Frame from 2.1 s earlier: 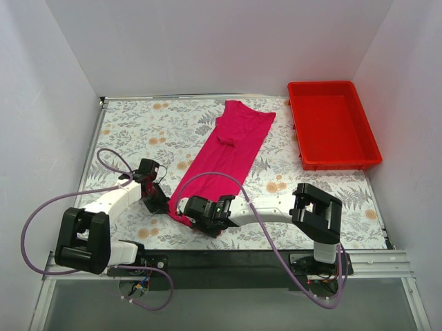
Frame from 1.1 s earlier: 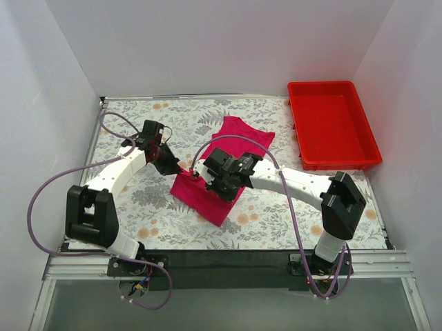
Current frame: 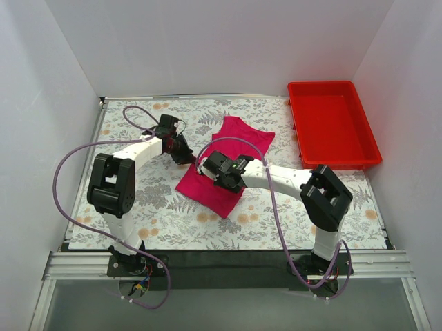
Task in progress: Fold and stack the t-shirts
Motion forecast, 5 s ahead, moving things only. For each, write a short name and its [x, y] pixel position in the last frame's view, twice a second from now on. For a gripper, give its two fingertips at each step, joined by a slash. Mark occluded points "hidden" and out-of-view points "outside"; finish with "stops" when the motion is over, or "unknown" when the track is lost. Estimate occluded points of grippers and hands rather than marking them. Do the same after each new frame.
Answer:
robot's left gripper: [195, 162]/[197, 160] [194, 161]/[197, 159] [188, 164]/[200, 155] [183, 182]/[191, 176] [181, 190]/[187, 186] [180, 191]/[186, 187] [172, 192]/[184, 185] [174, 190]/[181, 186] [177, 190]/[180, 189] [176, 210]/[183, 205] [170, 202]/[191, 189]
robot's right gripper: [238, 184]/[238, 184] [238, 182]/[238, 180] [238, 184]/[242, 176] [246, 171]/[253, 164] [211, 162]/[216, 158] [199, 171]/[204, 169] [219, 169]/[224, 167] [217, 210]/[220, 208] [227, 216]/[230, 215] [248, 209]/[253, 208] [247, 144]/[257, 143]

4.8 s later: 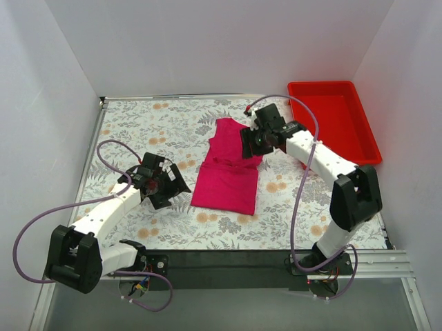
magenta t-shirt: [230, 167] [230, 167] [228, 161] [228, 161] [228, 161] [228, 161] [228, 161] [227, 162] [225, 166] [223, 181] [221, 181]
robot's left gripper: [172, 203]/[190, 191] [169, 200]/[189, 187] [169, 202]/[190, 190] [180, 207]/[197, 197] [192, 206]/[207, 200] [197, 202]/[207, 200] [201, 202]/[204, 201] [201, 202]/[204, 201] [196, 212]/[199, 212] [190, 233]/[193, 232] [189, 180]/[192, 179]
robot's right gripper: [244, 157]/[255, 154] [249, 144]/[258, 144] [233, 130]/[240, 129] [241, 134]/[252, 133] [260, 177]/[271, 177] [255, 190]/[266, 189] [255, 200]/[265, 199] [254, 202]/[262, 200] [255, 208]/[255, 208] [262, 226]/[262, 226] [249, 170]/[250, 170]

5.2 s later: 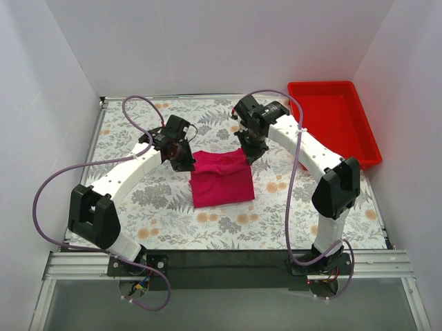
robot's left gripper: [192, 170]/[194, 169] [191, 165]/[193, 164] [189, 166]/[192, 165] [182, 163]/[195, 157] [193, 165]/[199, 163] [197, 153]/[201, 151] [192, 148]/[202, 141] [208, 186]/[210, 185] [204, 196]/[206, 195] [201, 195]/[203, 194] [200, 148]/[202, 146]
robot's right gripper: [249, 163]/[249, 163] [248, 154]/[248, 154] [246, 155]/[247, 154] [243, 151]/[249, 150] [232, 156]/[238, 154] [236, 149]/[241, 149] [235, 146]/[238, 146] [214, 179]/[217, 179] [227, 184]/[229, 185] [242, 187]/[244, 188] [237, 138]/[240, 138]

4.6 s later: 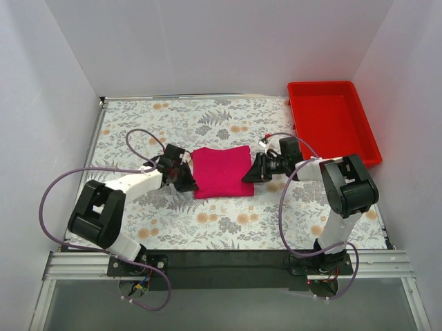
magenta t-shirt: [222, 172] [222, 173] [223, 173] [223, 173] [223, 173] [223, 173] [216, 170] [171, 141] [146, 130] [129, 123] [126, 123]
robot's left gripper: [197, 188]/[200, 187] [199, 148]/[202, 147] [196, 153]/[199, 151] [187, 153]/[208, 148] [186, 176]/[206, 170] [192, 181]/[203, 176] [188, 172]/[190, 170] [145, 143]/[147, 142] [114, 129]/[117, 129] [102, 127]/[105, 126] [96, 131]/[112, 123]
robot's right gripper: [242, 179]/[244, 180] [237, 136]/[240, 137] [244, 146]/[247, 147] [263, 138]/[273, 139] [273, 165]/[289, 164] [274, 176]/[291, 175] [275, 176]/[292, 174] [274, 173]/[291, 170] [271, 167]/[288, 166] [268, 160]/[286, 160] [275, 155]/[296, 156]

